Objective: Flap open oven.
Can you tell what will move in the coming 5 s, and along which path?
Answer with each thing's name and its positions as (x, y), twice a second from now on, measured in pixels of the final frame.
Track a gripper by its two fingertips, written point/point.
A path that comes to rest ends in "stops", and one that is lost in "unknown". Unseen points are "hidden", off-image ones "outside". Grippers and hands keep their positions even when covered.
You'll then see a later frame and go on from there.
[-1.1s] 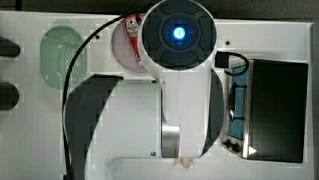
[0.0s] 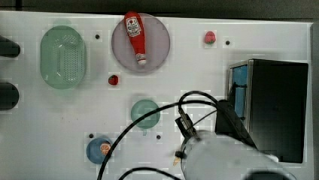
blue toaster oven door with black handle: (237, 102) (237, 102) (237, 102) (237, 102) (237, 102) (237, 102) (233, 102) (218, 100) (210, 99) stops
gripper: (194, 144)/(188, 133) (209, 129)/(201, 121) (244, 107)/(235, 104) (256, 112)/(247, 111) (250, 108)/(242, 107) (248, 107)/(239, 107) (237, 105)/(229, 106) (215, 99)/(208, 100) (194, 105)/(188, 106) (194, 104)/(188, 104) (178, 91)/(172, 89)

